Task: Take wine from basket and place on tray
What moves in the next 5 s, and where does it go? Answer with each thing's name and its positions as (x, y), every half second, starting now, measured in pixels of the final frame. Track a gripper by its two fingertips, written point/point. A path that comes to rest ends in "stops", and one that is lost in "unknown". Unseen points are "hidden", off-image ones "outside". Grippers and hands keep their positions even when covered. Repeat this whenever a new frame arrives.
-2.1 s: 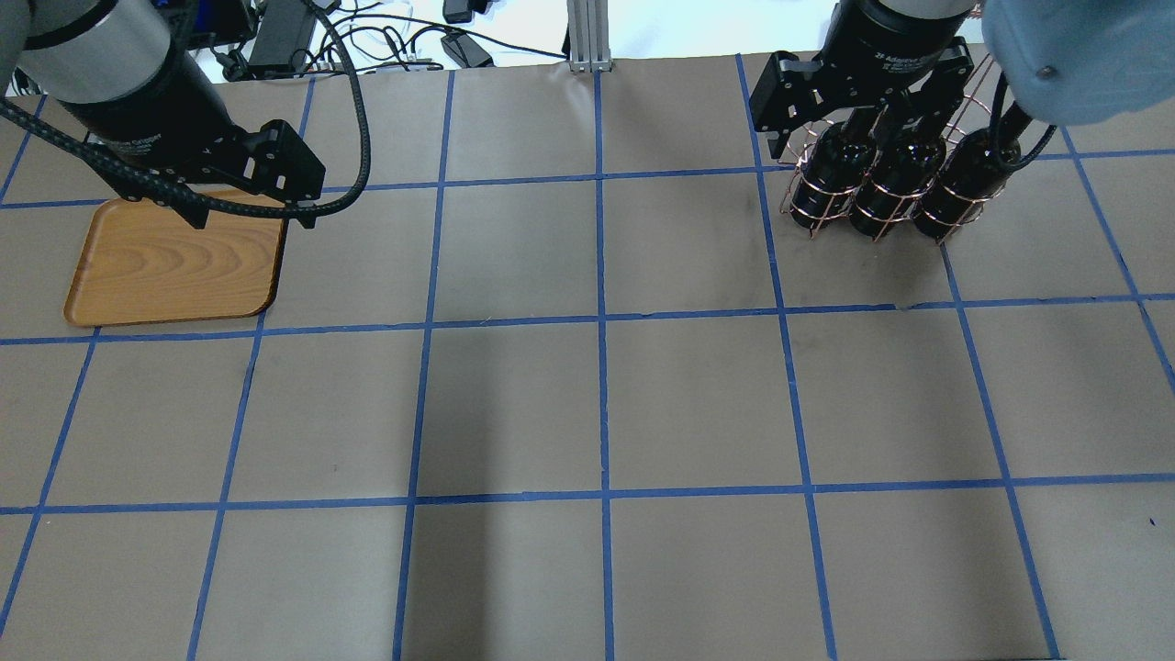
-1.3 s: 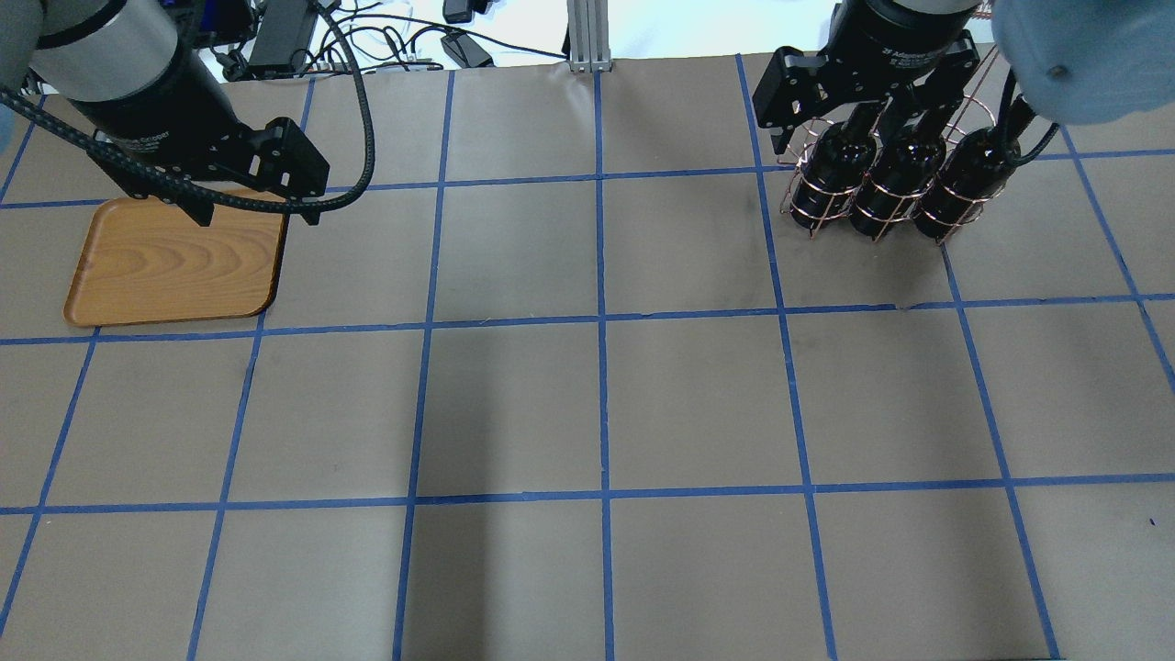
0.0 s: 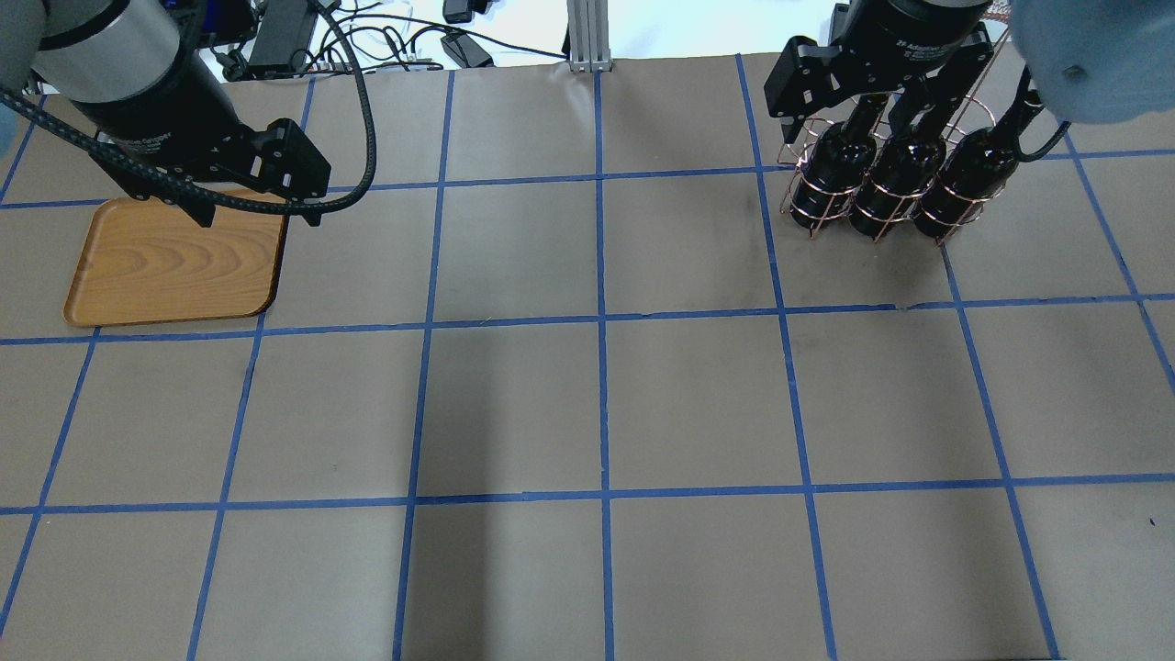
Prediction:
dark wine bottle: (905, 165) (905, 165) (905, 165) (905, 165) (905, 165) (905, 165) (909, 161) (920, 147) (950, 140) (900, 163) (776, 191)
robot's right gripper: (794, 130)/(893, 124) (907, 96)/(1004, 84) (927, 89)/(1007, 73) (928, 99)/(994, 85) (924, 106)/(981, 94) (931, 107)/(971, 99) (941, 105)/(968, 100) (957, 80)/(986, 74) (994, 59)/(1028, 52) (989, 75)/(1027, 70) (804, 108)/(839, 110)

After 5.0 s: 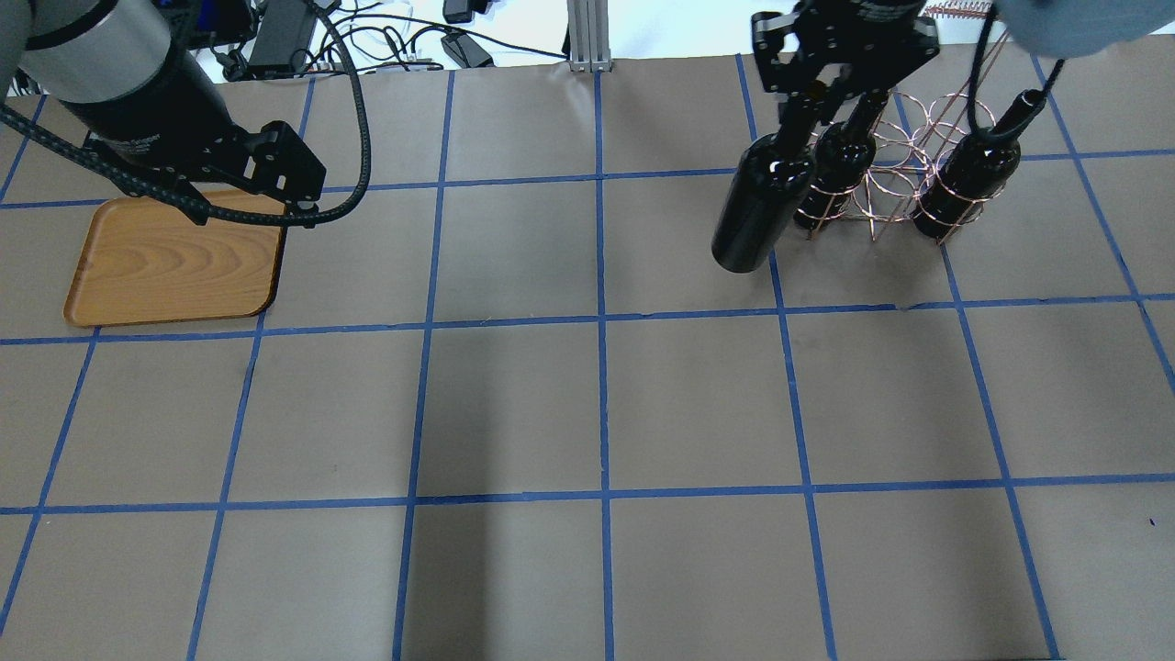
dark wine bottle: (766, 193) (635, 247) (580, 311) (566, 335) (560, 343) stops
robot's left gripper: (230, 194)/(323, 198) (228, 191)/(320, 197) (225, 188)/(317, 196) (226, 189)/(317, 198) (226, 190)/(317, 199) (228, 195)/(319, 203) (277, 220)/(370, 215) (402, 239)/(492, 227) (472, 254)/(557, 242) (497, 263)/(579, 252) (514, 278)/(595, 270)
robot's right gripper: (792, 111)/(827, 113) (638, 176)/(670, 181) (580, 248)/(609, 253) (560, 279)/(588, 284) (544, 277)/(589, 285) (539, 229)/(627, 247) (666, 154)/(757, 168) (809, 127)/(905, 131) (797, 134)/(891, 144) (782, 128)/(876, 141) (783, 142)/(876, 154)

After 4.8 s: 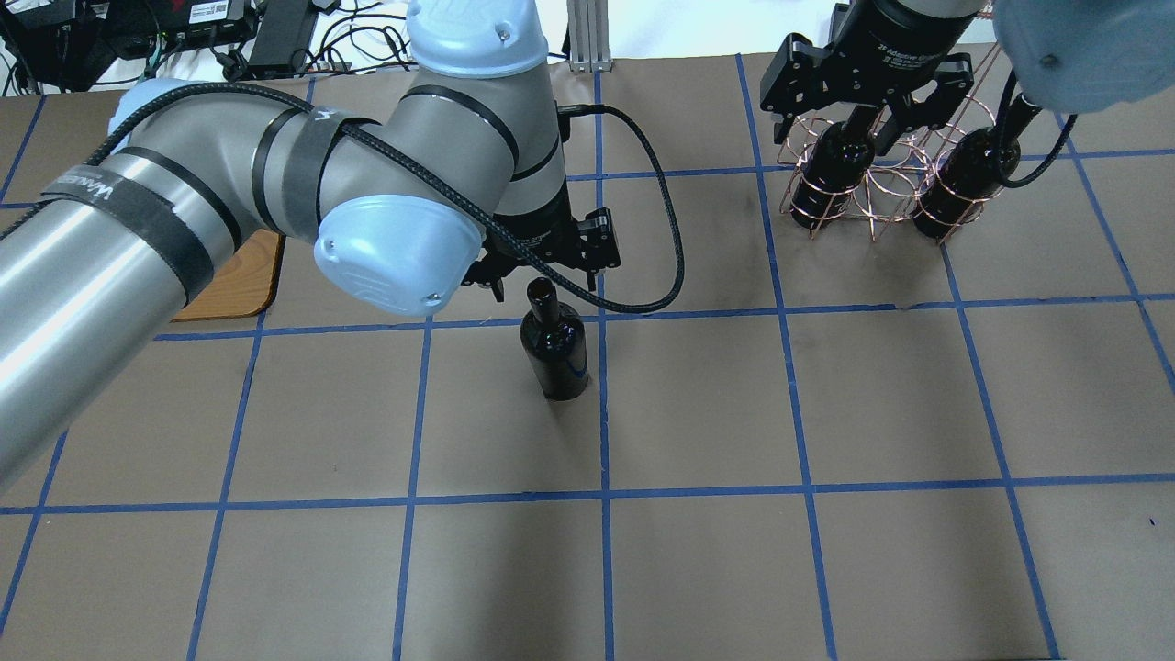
dark wine bottle: (553, 342) (553, 342) (553, 341) (553, 340) (553, 340) (513, 306) (412, 253) (273, 229) (160, 229) stops
robot's left gripper: (510, 273)/(591, 264) (511, 277)/(593, 271) (514, 287)/(587, 283) (526, 291)/(576, 289) (536, 291)/(564, 289) (510, 263)/(540, 263) (386, 190)/(416, 191) (216, 155)/(245, 154) (101, 154)/(127, 154) (104, 144)/(128, 144) (121, 152)/(144, 152)
robot's right gripper: (784, 132)/(877, 145) (783, 151)/(875, 162) (789, 156)/(882, 167) (792, 157)/(886, 166) (798, 156)/(893, 157) (808, 166)/(903, 165) stops

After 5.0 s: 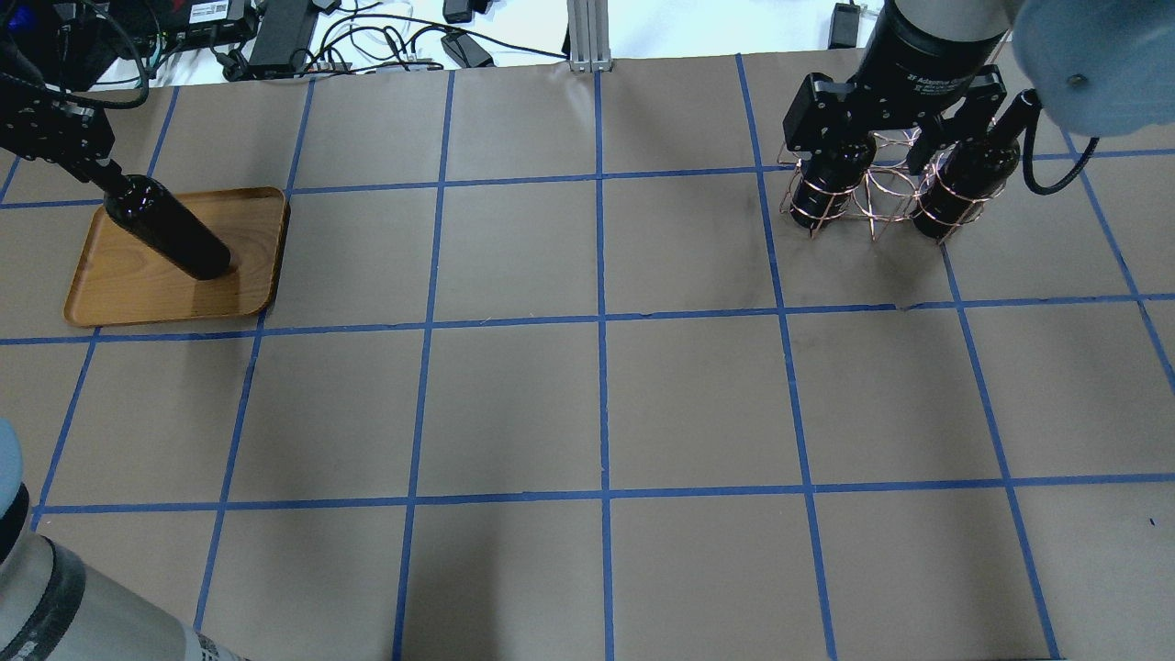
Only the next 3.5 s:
robot's left gripper: (121, 152)/(144, 152) (124, 152)/(146, 152) (124, 154)/(148, 153) (98, 148)/(150, 148) (74, 129)/(137, 130) (193, 132)/(271, 134) (270, 173)/(357, 179) (275, 169)/(364, 177)

